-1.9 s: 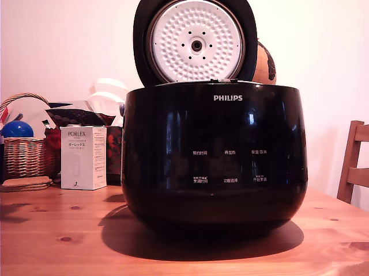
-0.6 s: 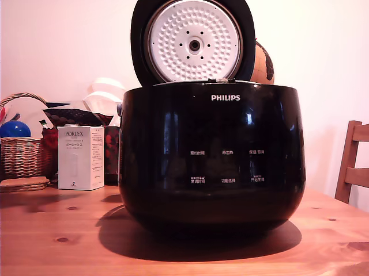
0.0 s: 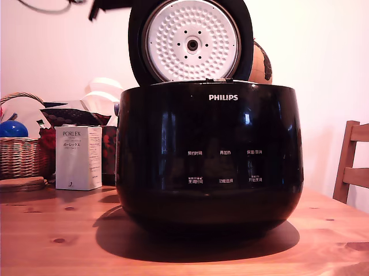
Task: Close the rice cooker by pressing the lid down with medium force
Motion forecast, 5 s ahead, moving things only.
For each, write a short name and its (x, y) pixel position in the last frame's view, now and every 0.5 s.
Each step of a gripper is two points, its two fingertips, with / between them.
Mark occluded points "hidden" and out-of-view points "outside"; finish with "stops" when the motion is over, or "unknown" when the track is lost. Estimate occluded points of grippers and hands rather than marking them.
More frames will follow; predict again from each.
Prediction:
black rice cooker lid: (191, 40) (191, 40) (196, 39) (202, 40) (208, 43) (213, 47) (216, 52) (217, 57) (219, 68) stops
black robot gripper: (157, 6)/(153, 5) (177, 33)/(174, 31) (186, 34)/(182, 33) (188, 30)/(184, 29) (186, 21)/(182, 20) (179, 26)/(175, 25) (178, 30)/(174, 29) (191, 33)/(187, 32) (209, 45)/(206, 45) (208, 47)/(205, 46) (208, 48)/(204, 48)

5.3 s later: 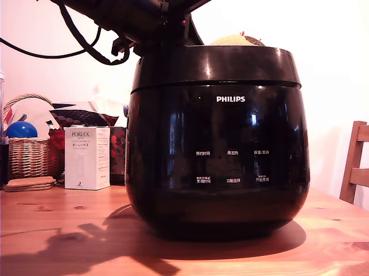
black robot gripper: (207, 49)/(204, 48) (210, 50)/(207, 49) (220, 49)/(216, 49) (246, 44)/(242, 44) (237, 33)/(234, 33) (219, 12)/(216, 13) (209, 37)/(206, 37) (206, 51)/(203, 50) (207, 50)/(204, 50) (206, 50)/(203, 49) outside

